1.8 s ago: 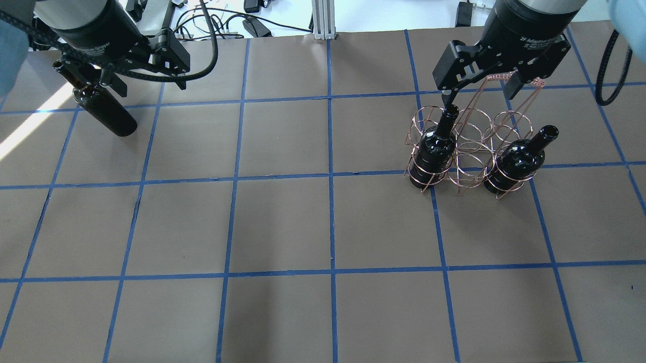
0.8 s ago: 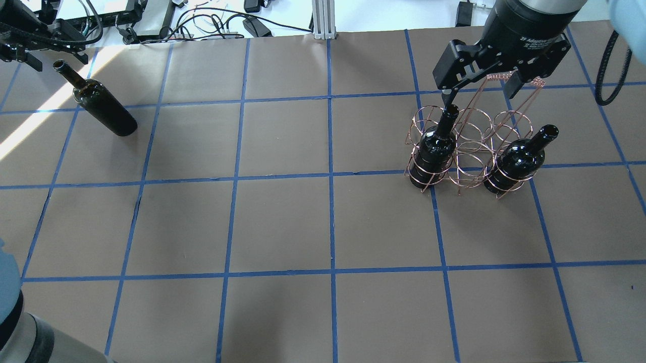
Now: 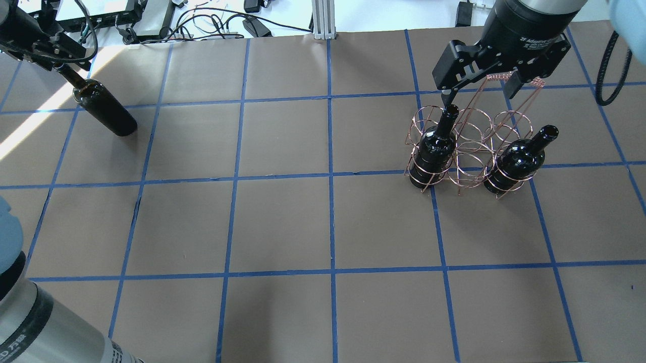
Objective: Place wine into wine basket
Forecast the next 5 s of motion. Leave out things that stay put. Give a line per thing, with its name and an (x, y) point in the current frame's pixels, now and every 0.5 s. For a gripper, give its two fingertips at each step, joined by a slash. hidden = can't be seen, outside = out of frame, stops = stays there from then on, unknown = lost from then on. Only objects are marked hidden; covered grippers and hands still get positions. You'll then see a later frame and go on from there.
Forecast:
dark wine bottle: (102, 105) (103, 105) (104, 106) (140, 130) (211, 152) (254, 169) (263, 183) stops
robot's left gripper: (48, 67)/(84, 67) (56, 70)/(82, 70) (61, 68)/(74, 68) (99, 96)/(113, 96) (182, 117)/(198, 114) (241, 143)/(257, 140) (244, 156)/(260, 152) (248, 157)/(264, 153) (218, 140)/(261, 128) (141, 109)/(190, 100) (103, 111)/(157, 106)
robot's right gripper: (447, 102)/(505, 95) (447, 103)/(505, 96) (447, 103)/(504, 96) (446, 103)/(504, 97) (447, 103)/(504, 97) (447, 104)/(504, 97) (447, 104)/(504, 97) (447, 103)/(505, 96) (447, 103)/(505, 96) (449, 100)/(509, 94) (416, 114)/(478, 107)

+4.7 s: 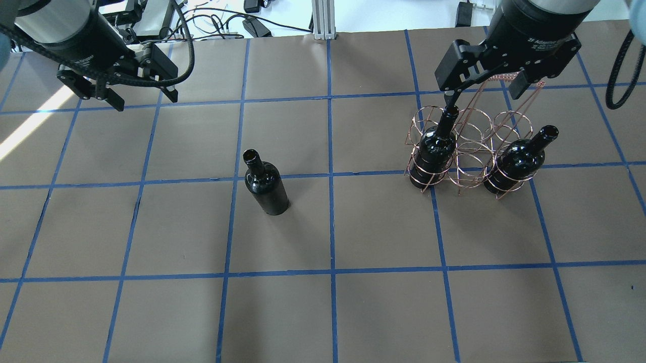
dark wine bottle: (265, 186) (265, 186) (265, 186) hidden hidden hidden hidden hidden hidden hidden (363, 149)
robot's left gripper: (124, 107)/(174, 99) (83, 110)/(140, 106) (19, 99)/(83, 95) outside/(62, 90) outside/(62, 91) stops
robot's right gripper: (448, 102)/(508, 95) (383, 128)/(446, 123) (306, 151)/(367, 152) (237, 172)/(290, 175) (218, 179)/(265, 179) (227, 177)/(271, 172) (239, 172)/(271, 169) (242, 167)/(271, 165) (249, 166)/(264, 165) (253, 158)/(269, 157) (322, 126)/(340, 125)

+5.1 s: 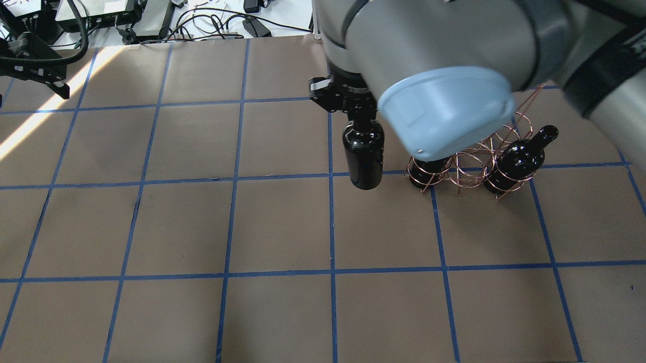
dark wine bottle: (363, 149) (461, 145) (484, 140) (491, 132) (489, 127) (487, 128) (484, 136) (480, 144) (477, 150) (478, 156) (481, 161)
robot's left gripper: (2, 102)/(65, 94) (2, 103)/(65, 94) (31, 109)/(91, 99) (110, 119)/(166, 106) (130, 120)/(185, 105) (127, 103)/(182, 89) (128, 94)/(183, 81) stops
robot's right gripper: (352, 116)/(371, 115) (467, 99)/(490, 98) (495, 97)/(516, 96) (505, 90)/(526, 90) (501, 84)/(521, 84) (497, 90)/(516, 90) (495, 99)/(513, 99) (489, 110)/(507, 110) (486, 117)/(503, 117) (489, 125)/(506, 125) (481, 111)/(528, 110)

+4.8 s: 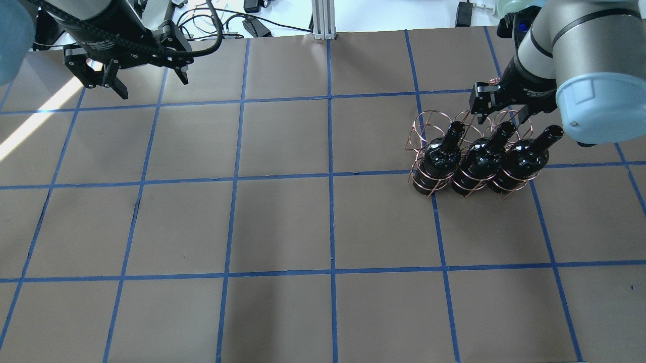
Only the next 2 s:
robot's right gripper: (485, 119)/(519, 119) (472, 92)/(528, 91) (427, 103)/(490, 98) (422, 94)/(485, 88) (427, 102)/(488, 93)

